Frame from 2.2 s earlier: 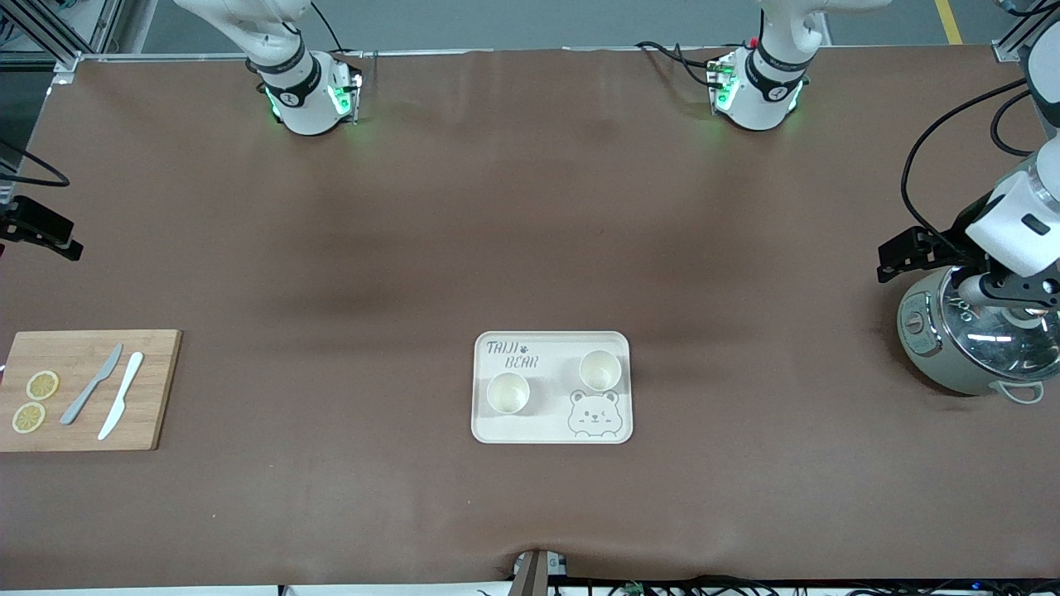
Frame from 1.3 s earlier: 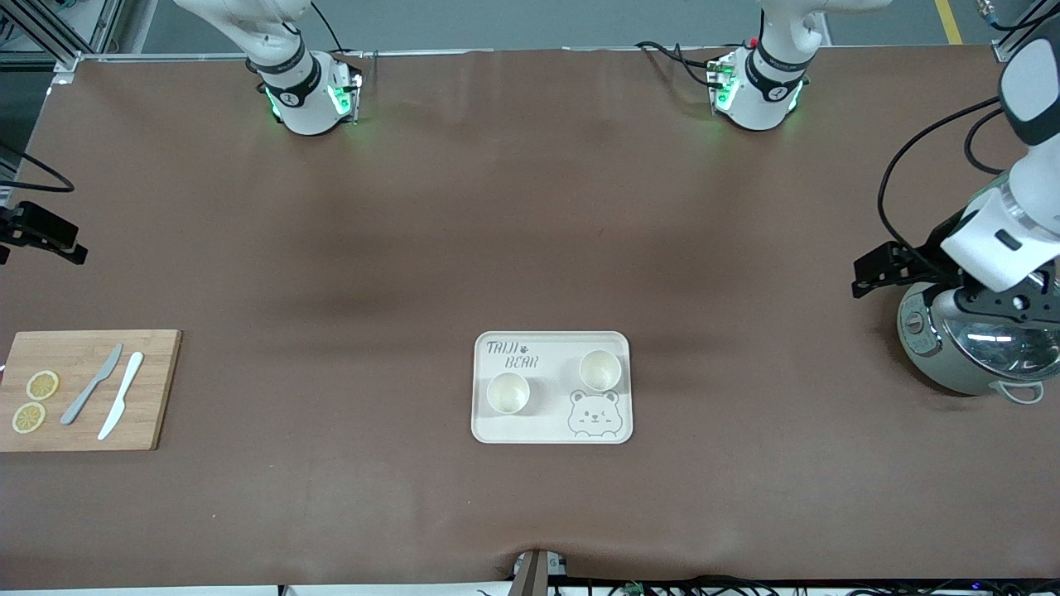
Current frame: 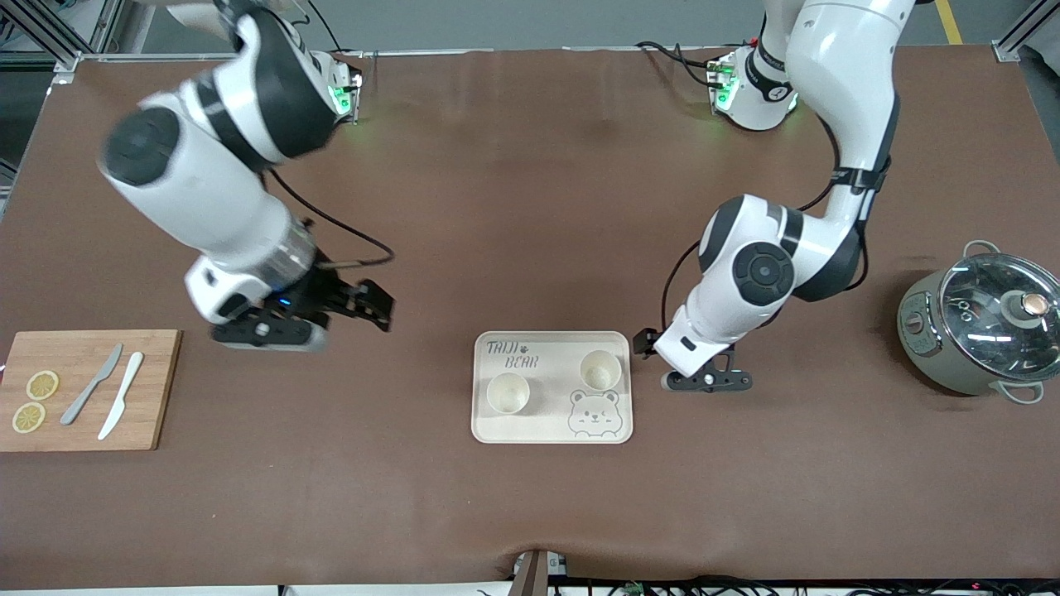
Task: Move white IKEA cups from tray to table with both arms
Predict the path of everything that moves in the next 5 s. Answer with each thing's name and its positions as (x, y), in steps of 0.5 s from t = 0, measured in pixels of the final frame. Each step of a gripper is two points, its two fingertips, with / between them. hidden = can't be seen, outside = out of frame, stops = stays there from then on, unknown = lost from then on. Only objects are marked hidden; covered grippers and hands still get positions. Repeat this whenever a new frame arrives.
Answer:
white cup: (508, 392) (508, 392) (508, 392) (508, 392) (508, 392) (508, 392) (508, 392) (509, 392) (500, 392) (450, 388) (382, 385)
white cup: (600, 369) (600, 369) (600, 369) (600, 369) (600, 369) (600, 369) (604, 373) (614, 377) (642, 366) (679, 356) (703, 338)
robot's left gripper: (645, 354)/(694, 354) (613, 362)/(659, 361) (602, 371)/(647, 368) (602, 373)/(647, 371) (595, 382)/(638, 380) (607, 387)/(618, 386) (612, 387)/(614, 387) (628, 383)/(629, 383) (657, 372)/(659, 372) (701, 365)/(703, 365) (749, 347)/(751, 348)
robot's right gripper: (327, 325)/(385, 326) (394, 380)/(446, 381) (441, 383)/(490, 384) (449, 390)/(497, 391) (457, 394)/(504, 393) (464, 396)/(510, 395) (468, 396)/(512, 395) (482, 399)/(500, 399) (495, 402)/(497, 402) (403, 387)/(405, 387) (230, 378)/(232, 378)

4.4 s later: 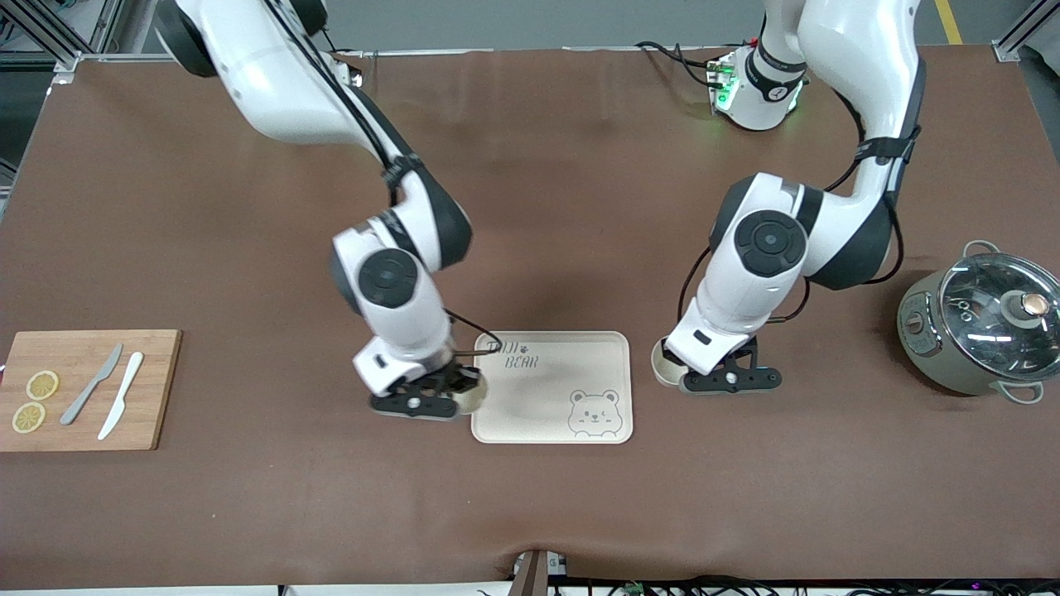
white cup: (467, 389) (399, 386) (332, 383) (264, 379) (268, 383) stops
white cup: (672, 361) (697, 343) (721, 324) (746, 306) (757, 306) (768, 308) (763, 314) (758, 320) (753, 326) stops
robot's left gripper: (690, 368)/(692, 368) (739, 350)/(741, 350) (744, 335)/(746, 335) (755, 315)/(757, 315) (775, 310)/(776, 310) (779, 316)/(781, 316) (772, 322)/(774, 323) (763, 328)/(765, 329) (762, 334)/(763, 335) (760, 338)/(761, 339) (748, 339)/(768, 342)
robot's right gripper: (444, 394)/(446, 394) (252, 377)/(254, 376) (225, 387)/(227, 386) (237, 390)/(239, 390) (259, 395)/(261, 394) (243, 399)/(271, 392) (130, 339)/(192, 325) outside/(80, 206) outside/(73, 197) (1, 211)/(77, 205) (2, 212)/(78, 206)

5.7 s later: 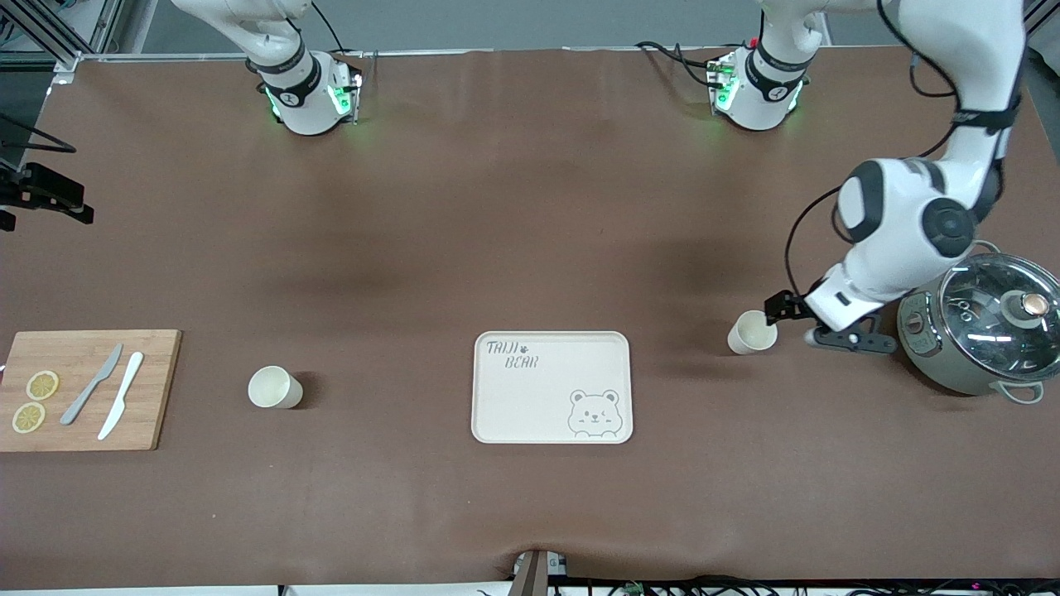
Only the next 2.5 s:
robot's left gripper: (768, 322)/(815, 328) (836, 285)/(891, 290) (857, 264)/(918, 267) (879, 244)/(947, 249) (864, 211)/(936, 219) (839, 196)/(914, 210)

